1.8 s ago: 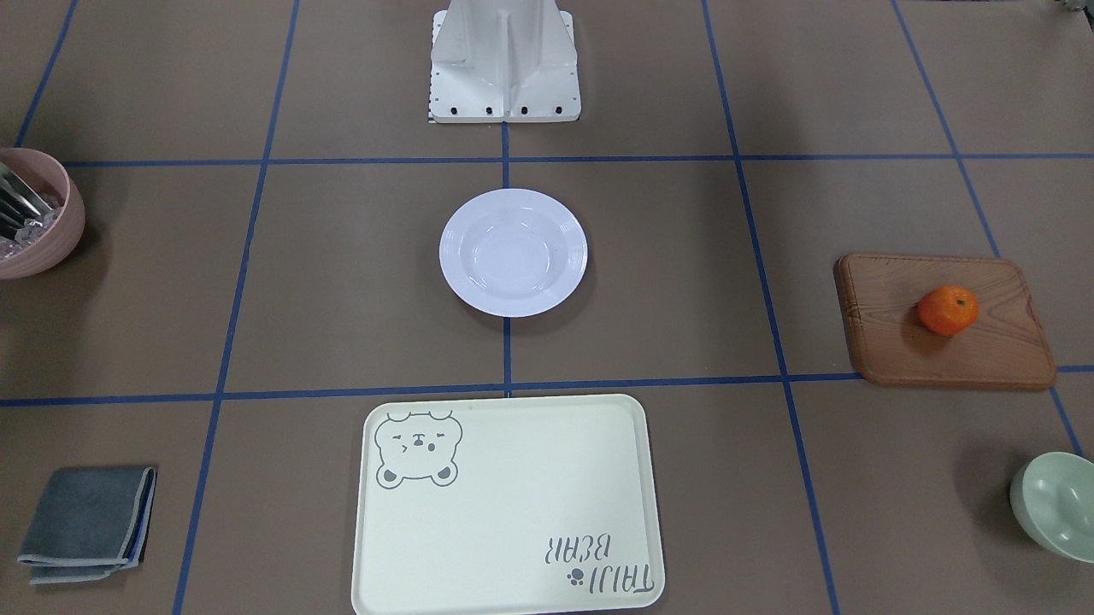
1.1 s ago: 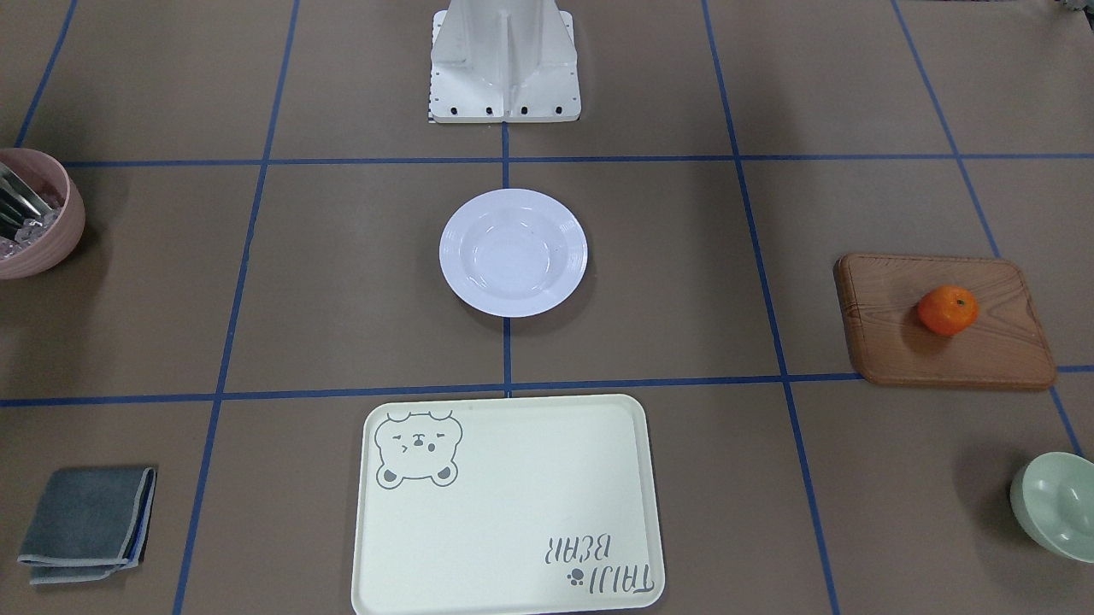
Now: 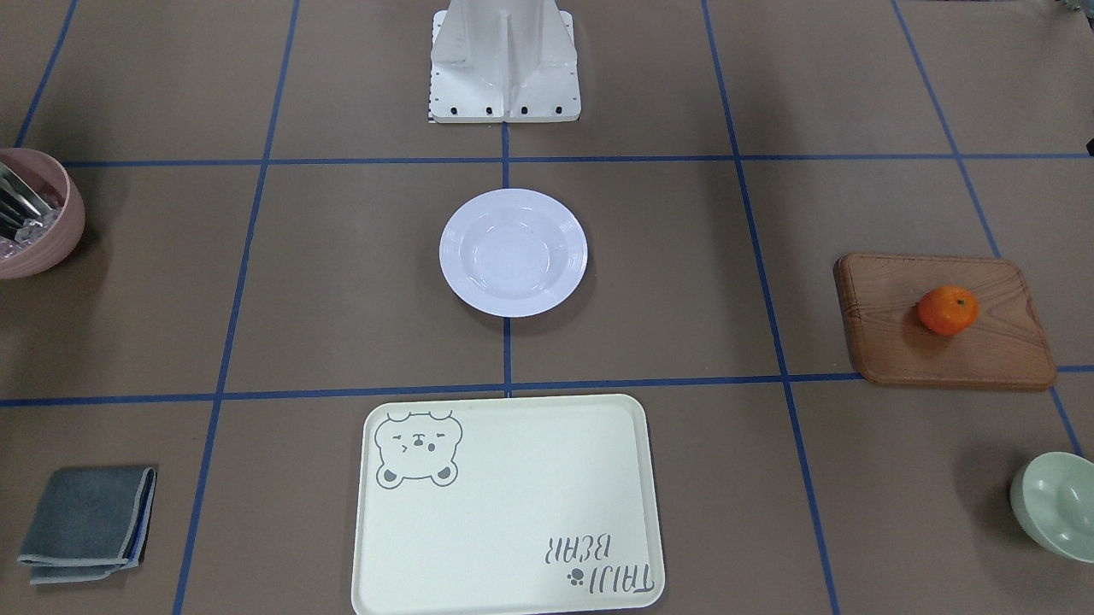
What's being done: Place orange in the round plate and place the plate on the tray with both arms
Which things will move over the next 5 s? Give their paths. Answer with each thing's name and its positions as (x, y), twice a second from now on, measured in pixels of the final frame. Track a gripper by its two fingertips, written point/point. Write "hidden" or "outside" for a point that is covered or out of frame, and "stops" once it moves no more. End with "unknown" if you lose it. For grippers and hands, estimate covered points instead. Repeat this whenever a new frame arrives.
orange: (947, 309) (947, 309) (947, 309) (947, 309) (947, 309) (947, 309) (947, 309) (937, 308) (927, 306) (875, 273) (744, 258)
robot's left gripper: outside outside outside/(1039, 243) (1036, 292)/(970, 283) (1011, 308)/(948, 299) (997, 313)/(935, 306) (987, 315)/(928, 308) (976, 318)/(919, 311) (947, 315)/(903, 308) (896, 282)/(852, 276) (723, 254)/(678, 254)

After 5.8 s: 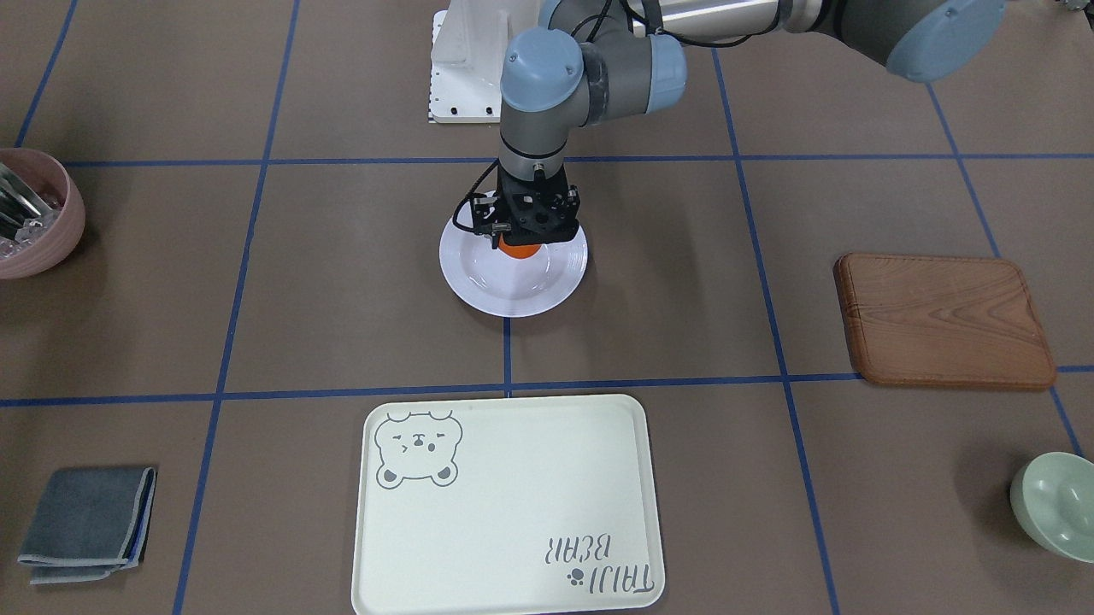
robot's left gripper: (547, 240)/(501, 244) (535, 249)/(491, 252) (533, 248)/(488, 252) (544, 255)/(487, 260) (612, 250)/(553, 250) (711, 259)/(650, 256) (835, 271)/(770, 264) (907, 275)/(840, 267) stops
robot's right gripper: outside outside outside outside (57, 249)/outside (249, 245)/(192, 266) (400, 211)/(351, 227) (445, 204)/(398, 221) (450, 219)/(417, 238) (462, 224)/(429, 243) (474, 225)/(441, 244)

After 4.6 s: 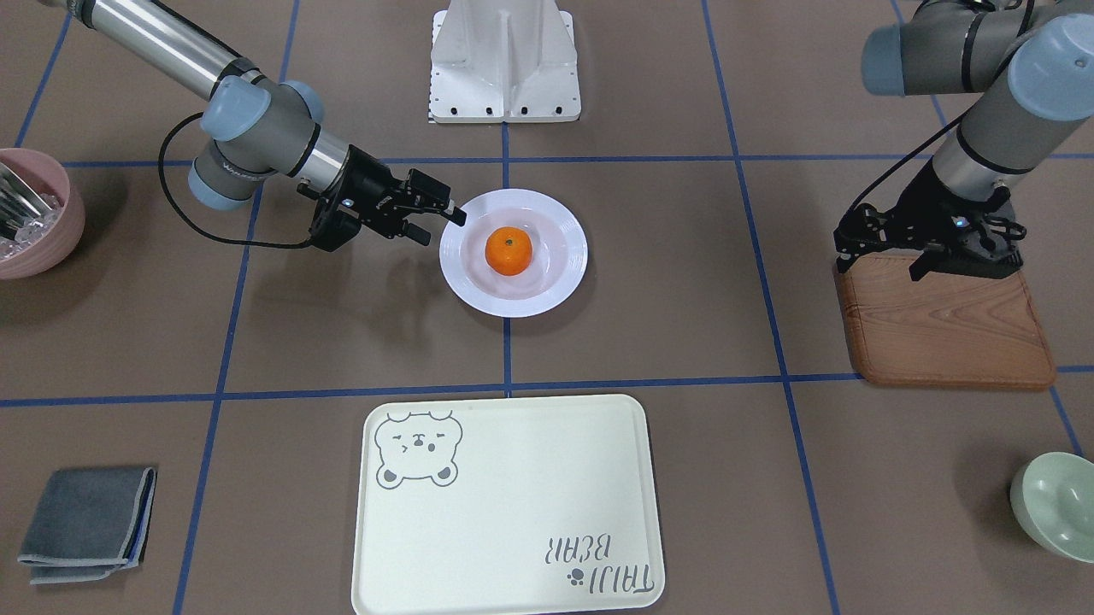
orange: (508, 251) (508, 251) (508, 251) (509, 251) (510, 251) (515, 251) (522, 251) (530, 251) (536, 249) (537, 283) (533, 359)
white round plate: (513, 253) (513, 253) (513, 253) (514, 253) (516, 253) (520, 253) (526, 253) (534, 253) (539, 251) (540, 285) (536, 362)
robot's left gripper: (910, 275)/(843, 267) (911, 275)/(843, 268) (911, 275)/(843, 267) (913, 274)/(846, 266) (916, 274)/(848, 266) (916, 274)/(848, 265) (915, 273)/(847, 265) (915, 273)/(847, 265) (914, 273)/(846, 265) (916, 274)/(848, 266) (942, 269)/(871, 262)
robot's right gripper: (464, 224)/(431, 243) (475, 225)/(442, 244) (478, 228)/(450, 246) (481, 231)/(455, 247) (484, 232)/(460, 247) (485, 234)/(463, 247) (483, 239)/(475, 243) (489, 236)/(486, 238) (494, 231)/(492, 232) (490, 245)/(489, 246) (492, 328)/(491, 329)

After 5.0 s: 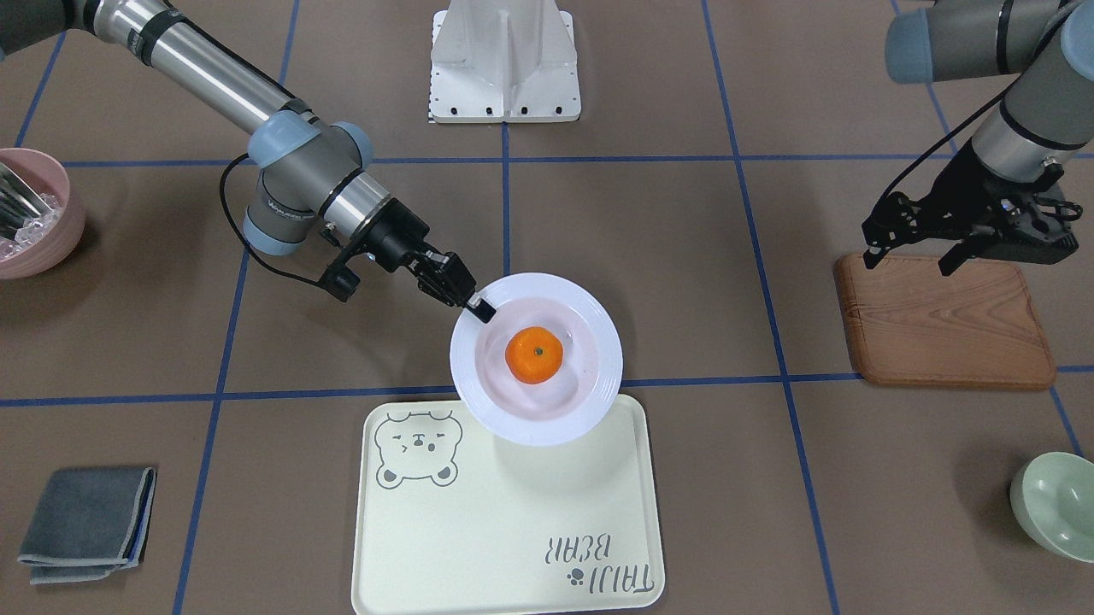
orange: (533, 355) (522, 407) (511, 458) (505, 482) stops
white round plate: (537, 359) (524, 411) (512, 463) (506, 489) stops
robot's left gripper: (941, 270)/(870, 263) (946, 259)/(875, 253) (946, 259)/(875, 252) (946, 259)/(875, 252) (946, 259)/(874, 252) (946, 257)/(874, 250) (958, 259)/(885, 250) (1011, 254)/(934, 242) (1069, 241)/(991, 226) (1092, 235)/(1016, 220) outside/(1045, 222)
robot's right gripper: (492, 322)/(491, 323) (482, 389)/(481, 388) (482, 425)/(481, 424) (481, 434)/(480, 433) (483, 418)/(475, 408) (459, 332)/(443, 324) (414, 290)/(374, 302) (311, 324)/(256, 344) (130, 328)/(62, 354) outside outside

